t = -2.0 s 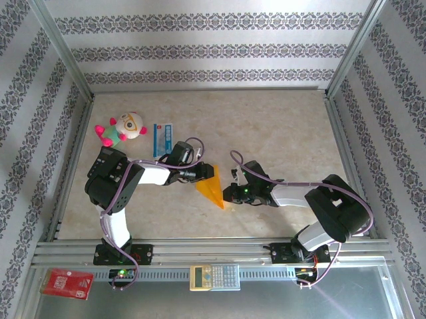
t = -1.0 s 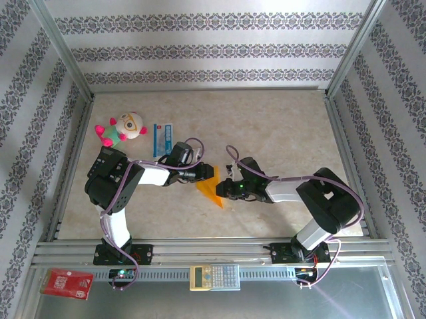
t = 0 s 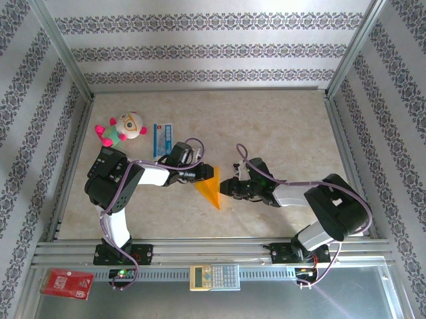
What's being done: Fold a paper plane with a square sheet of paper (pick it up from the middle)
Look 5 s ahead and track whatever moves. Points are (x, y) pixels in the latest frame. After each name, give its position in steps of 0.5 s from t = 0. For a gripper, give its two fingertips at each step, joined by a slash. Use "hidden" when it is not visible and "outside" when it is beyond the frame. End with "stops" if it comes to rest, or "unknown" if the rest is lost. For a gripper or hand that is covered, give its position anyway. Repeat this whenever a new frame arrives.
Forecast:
robot's right gripper: (218, 190)/(221, 192) (214, 198)/(215, 198) (215, 200)/(216, 200) (215, 200)/(216, 201) (214, 201)/(215, 201) (213, 198)/(215, 198) (214, 198)/(215, 199) (216, 204)/(217, 204) stops

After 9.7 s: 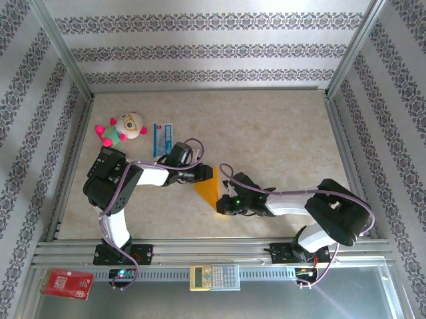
robot's right gripper: (217, 210)/(217, 210) (219, 212)/(219, 212) (214, 201)/(214, 201) (211, 198)/(211, 198) (213, 200)/(213, 201) (213, 201)/(213, 201) (214, 205)/(214, 205) (218, 209)/(218, 209) (205, 191)/(206, 191) (208, 195)/(208, 195) (210, 194)/(210, 194)

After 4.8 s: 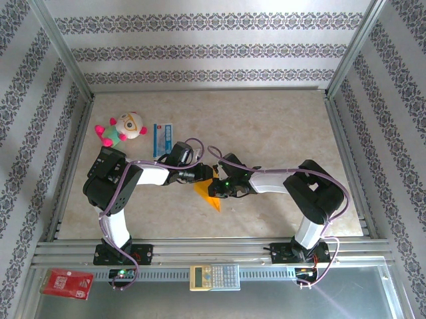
robot's left gripper: (209, 177)/(213, 176) (209, 177)/(213, 176) (209, 177)/(213, 176) (209, 177)/(213, 176) (209, 177)/(213, 176) (209, 177)/(213, 176) (210, 167)/(215, 165) (209, 183)/(209, 183) (212, 192)/(212, 191) stops
robot's right gripper: (210, 194)/(210, 194) (210, 195)/(210, 195) (214, 201)/(214, 201) (218, 209)/(218, 209) (210, 195)/(210, 195) (214, 200)/(214, 200) stops

